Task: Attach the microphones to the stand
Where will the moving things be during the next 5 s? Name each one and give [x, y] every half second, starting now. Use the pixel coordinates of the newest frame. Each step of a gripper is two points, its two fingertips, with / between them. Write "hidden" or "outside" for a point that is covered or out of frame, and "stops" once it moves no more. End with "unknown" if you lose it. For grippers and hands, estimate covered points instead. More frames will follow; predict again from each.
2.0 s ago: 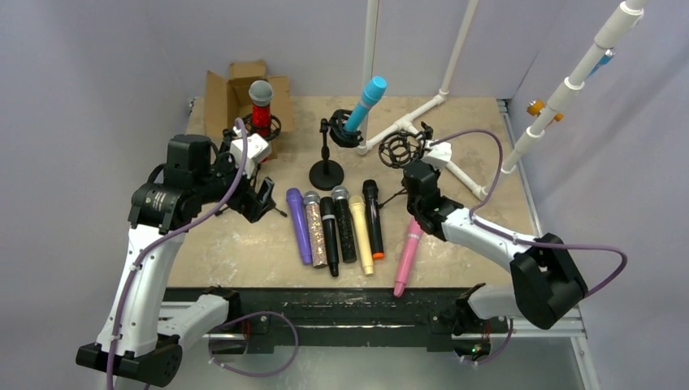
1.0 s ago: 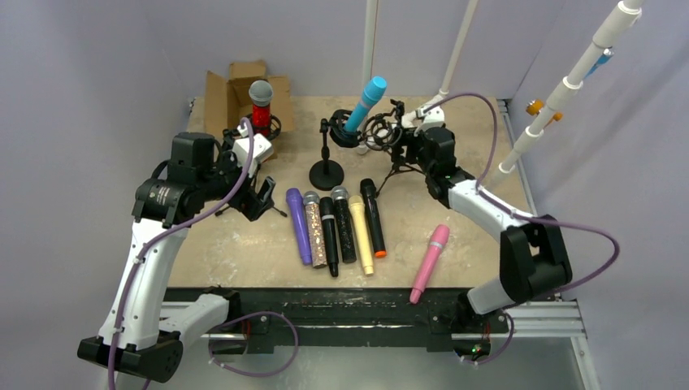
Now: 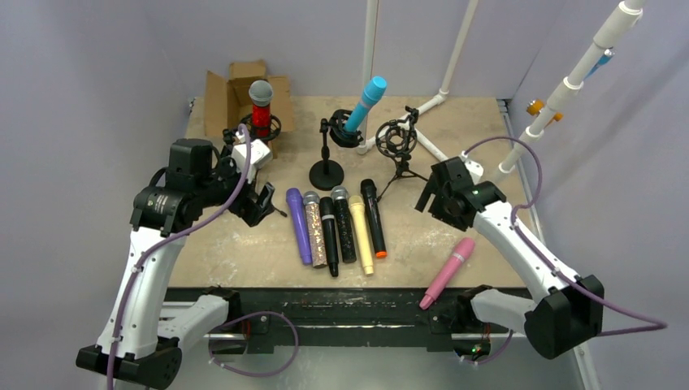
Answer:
pink microphone: [447, 273] [447, 273] [447, 273] [447, 273] [447, 273] [444, 267] [431, 256] [403, 237] [400, 234] [398, 232] [390, 235]
robot's right gripper: [422, 209]/[450, 222] [409, 239]/[437, 252] [432, 260]/[460, 277] [435, 264]/[460, 282] [424, 265]/[447, 285] [419, 273]/[438, 291] [421, 269]/[426, 274] [384, 249]/[405, 258] [394, 221]/[417, 232] [393, 218]/[406, 223] [399, 205]/[408, 210]

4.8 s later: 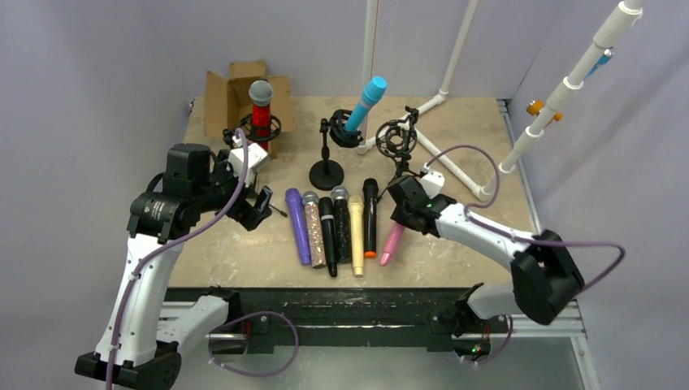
pink microphone: [397, 229] [374, 245] [295, 170] [276, 160] [273, 166] [279, 165] [324, 136] [395, 95] [385, 104] [387, 111] [389, 117]
robot's left gripper: [245, 186]/[271, 211] [261, 189]/[284, 213] [275, 200]/[290, 228] [279, 192]/[292, 222] [287, 188]/[292, 196] [282, 191]/[287, 201] [268, 178]/[287, 207] [254, 185]/[279, 208] [250, 188]/[276, 211] stops
robot's right gripper: [399, 214]/[408, 218] [368, 231]/[377, 232] [286, 156]/[296, 153] [262, 153]/[273, 148] [266, 160]/[277, 154] [248, 169]/[261, 160] [288, 143]/[301, 137] [382, 74]/[400, 71] [380, 83]/[396, 79] [378, 92]/[393, 88] [383, 102]/[398, 99]

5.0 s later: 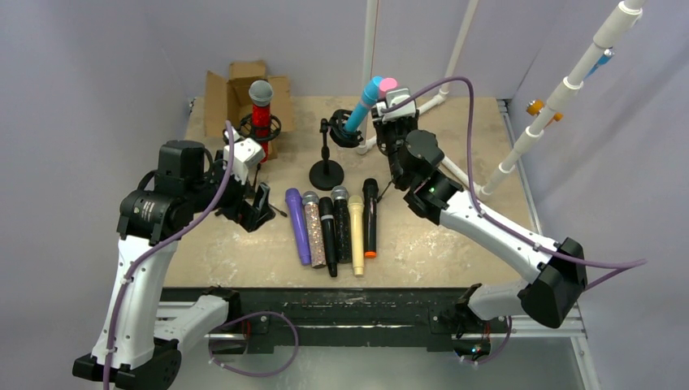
pink microphone: [389, 117] hidden [396, 140] [400, 144] [406, 150] [416, 158] stops
black tripod stand with shock mount: [399, 152] [399, 152] [401, 154] [403, 155] [406, 159] [412, 166] stops
robot's left gripper: [248, 189]/[274, 213] [246, 189]/[273, 212] [245, 189]/[273, 212] [246, 192]/[273, 214] [237, 195]/[266, 215] [225, 197]/[255, 213] [216, 197]/[248, 208] [211, 217]/[241, 222] [222, 202]/[250, 210] [224, 189]/[249, 192] [231, 180]/[257, 186]
robot's right gripper: [384, 103]/[398, 99] [375, 110]/[400, 103] [393, 108]/[422, 103] [404, 82]/[436, 85] [411, 110]/[447, 120] [429, 107]/[465, 119] [451, 138]/[485, 153] [439, 197]/[469, 209] [439, 181]/[469, 193] [447, 179]/[476, 191] [448, 170]/[478, 181]

